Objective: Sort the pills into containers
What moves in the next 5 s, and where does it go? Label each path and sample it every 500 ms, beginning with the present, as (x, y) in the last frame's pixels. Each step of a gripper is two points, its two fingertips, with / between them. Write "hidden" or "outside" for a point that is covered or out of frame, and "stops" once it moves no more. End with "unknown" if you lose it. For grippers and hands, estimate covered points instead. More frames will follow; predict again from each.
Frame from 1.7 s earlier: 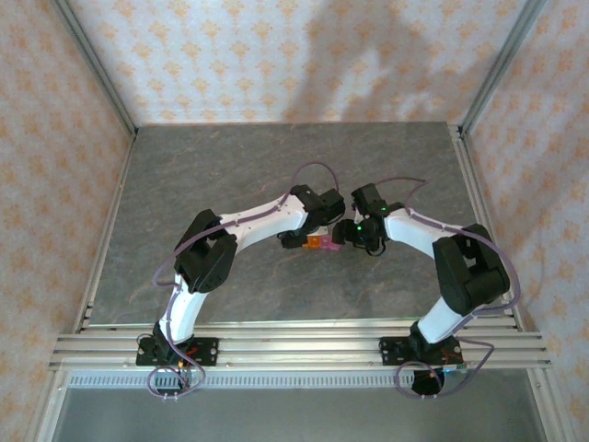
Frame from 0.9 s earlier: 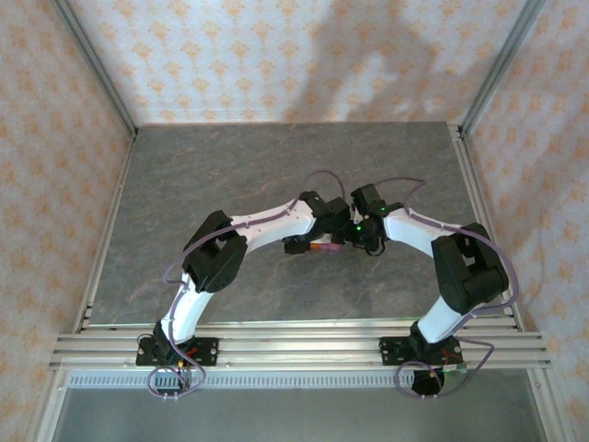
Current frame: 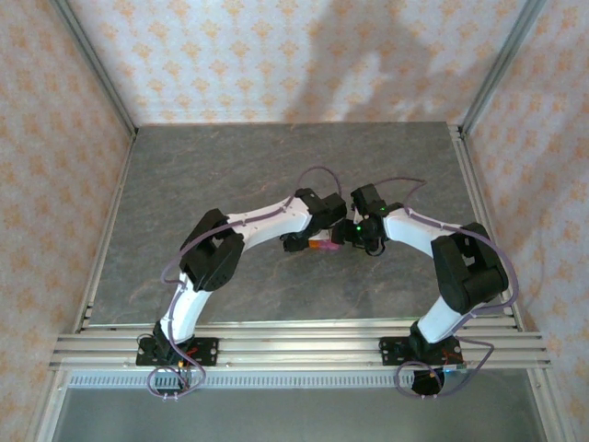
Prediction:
white pill bottle: hidden hidden hidden (301, 215) (297, 205) (293, 192) (292, 188) (295, 190) (298, 194) (302, 189) (310, 188)
white bottle cap: hidden hidden hidden hidden hidden (374, 214) (375, 214) (376, 212) (369, 198) (359, 176) (343, 170)
robot's left gripper: (285, 230)/(287, 243) (280, 234)/(284, 246) (284, 239)/(290, 250) (288, 225)/(296, 235) (294, 190)/(305, 199) (288, 186)/(300, 195) (288, 186)/(300, 195) (292, 190)/(303, 198) (294, 195)/(305, 202) (299, 191)/(310, 198) (309, 184)/(319, 192)
robot's right gripper: (337, 240)/(357, 244) (337, 240)/(357, 244) (338, 239)/(358, 244) (345, 216)/(366, 223) (367, 193)/(389, 201) (367, 208)/(388, 214) (369, 211)/(386, 215) (373, 209)/(383, 212) (369, 192)/(378, 195) (354, 167)/(364, 170) (339, 166)/(349, 169)

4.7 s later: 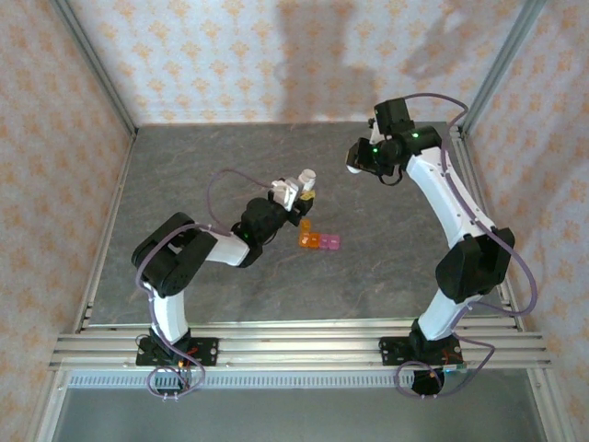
white pill bottle: (305, 184) (313, 190) (316, 193) (316, 194) (316, 195) (315, 196) (315, 193) (314, 188) stops
white bottle cap: (354, 167) (337, 173) (325, 180) (324, 184) (322, 186) (320, 187) (319, 185) (318, 178) stops
robot's left gripper: (301, 184)/(312, 191) (311, 188)/(320, 197) (314, 188)/(323, 197) (315, 189)/(323, 199) (316, 190)/(324, 200) (314, 193)/(321, 203) (315, 187)/(323, 196) (311, 185)/(319, 194) (316, 182)/(322, 190) (317, 183)/(323, 192) (312, 184)/(320, 192)
robot's right gripper: (351, 162)/(361, 165) (333, 168)/(343, 171) (322, 177)/(332, 179) (320, 180)/(329, 182) (319, 184)/(328, 185) (315, 186)/(327, 189) (315, 174)/(337, 182) (323, 161)/(345, 164) (311, 167)/(329, 166) (312, 170)/(325, 169) (310, 171)/(321, 172)

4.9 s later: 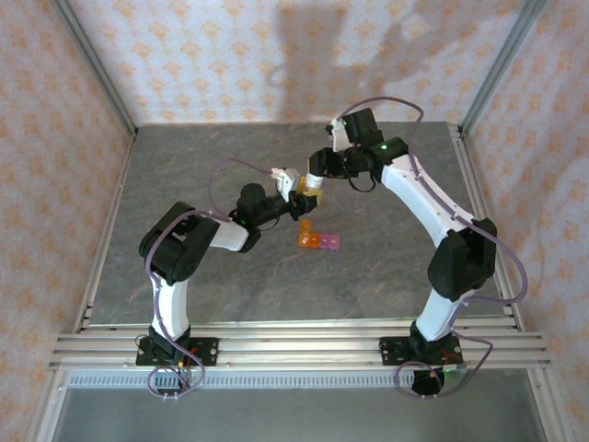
white pill bottle: (313, 185) (311, 187) (312, 181) (316, 180) (316, 182) (315, 183) (312, 180) (308, 178) stops
white bottle cap: (316, 174) (313, 176) (314, 171) (317, 169) (317, 173) (317, 174) (314, 170) (311, 167) stops
robot's left gripper: (314, 182)/(321, 190) (308, 186)/(317, 194) (309, 178)/(317, 186) (318, 177)/(324, 185) (319, 180)/(325, 188) (318, 181)/(324, 188) (307, 187)/(316, 194) (306, 175)/(316, 183) (304, 173)/(313, 180) (308, 174)/(316, 182) (310, 174)/(317, 182)
robot's right gripper: (311, 169)/(322, 170) (308, 171)/(323, 177) (322, 148)/(344, 156) (311, 161)/(332, 161) (311, 164)/(328, 163) (311, 168)/(322, 167) (306, 174)/(319, 178) (303, 148)/(325, 157) (314, 147)/(337, 153) (308, 162)/(327, 163) (302, 165)/(318, 165)

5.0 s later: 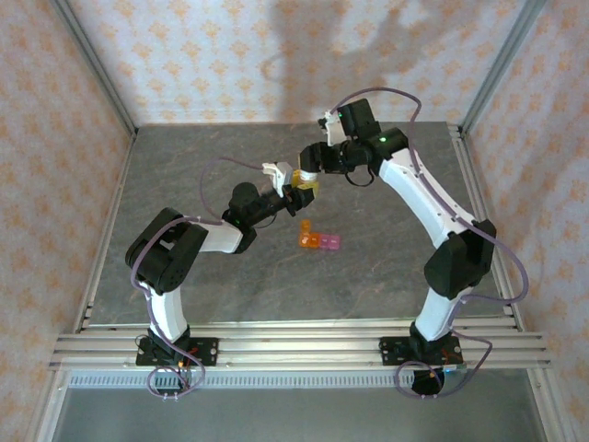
robot's right gripper: (302, 165)/(318, 165) (301, 165)/(314, 166) (300, 159)/(323, 166) (308, 143)/(331, 145) (304, 158)/(323, 159) (303, 163)/(316, 164) (304, 167)/(317, 171) (308, 145)/(332, 155) (308, 153)/(331, 154) (304, 164)/(322, 164) (305, 166)/(316, 166)

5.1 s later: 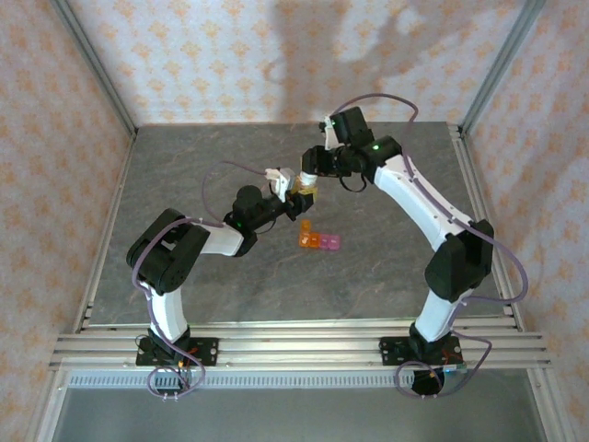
robot's right gripper: (305, 166)/(316, 167) (303, 162)/(319, 169) (304, 151)/(331, 157) (300, 170)/(322, 166) (303, 172)/(317, 170) (299, 172)/(314, 176) (310, 153)/(335, 161) (302, 163)/(324, 162) (300, 169)/(319, 167) (300, 171)/(315, 171) (300, 174)/(312, 176)

